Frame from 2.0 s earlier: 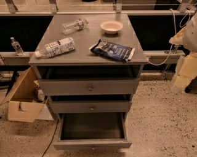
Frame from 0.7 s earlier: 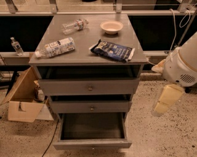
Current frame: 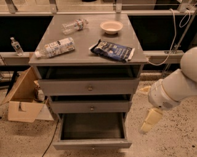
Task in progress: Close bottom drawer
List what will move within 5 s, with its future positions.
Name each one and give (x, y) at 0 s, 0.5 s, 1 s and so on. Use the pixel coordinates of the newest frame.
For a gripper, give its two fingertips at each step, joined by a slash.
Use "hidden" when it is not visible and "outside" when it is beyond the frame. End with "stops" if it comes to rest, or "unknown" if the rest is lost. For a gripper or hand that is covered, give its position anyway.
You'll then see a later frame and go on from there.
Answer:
robot gripper with yellow fingers: (138, 91)/(142, 132) (126, 103)/(131, 141) (122, 109)/(127, 145) (122, 112)/(127, 147) (123, 119)/(128, 152) (120, 127)/(127, 156) (119, 130)/(126, 156) (118, 139)/(122, 156) (117, 151)/(118, 154) (116, 151)/(117, 153) (115, 151)/(116, 153)

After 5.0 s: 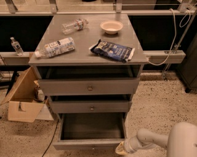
grey wooden drawer: (93, 131) (93, 130) (93, 129) (93, 128) (93, 126) (93, 125) (92, 124) (92, 123) (92, 122) (92, 121) (92, 120)
robot gripper with yellow fingers: (115, 151)/(116, 153) (115, 148)/(116, 150) (114, 146)/(115, 148) (113, 143)/(114, 145) (113, 141)/(114, 143) (113, 138)/(114, 141) (113, 136)/(114, 138) (113, 133)/(114, 135) (113, 132)/(114, 134) (113, 128)/(114, 130) (113, 126)/(114, 128)

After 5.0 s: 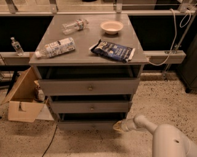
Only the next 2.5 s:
robot gripper with yellow fingers: (113, 126)/(114, 128) (112, 125)/(113, 127) (112, 123)/(113, 125) (112, 122)/(113, 124) stops

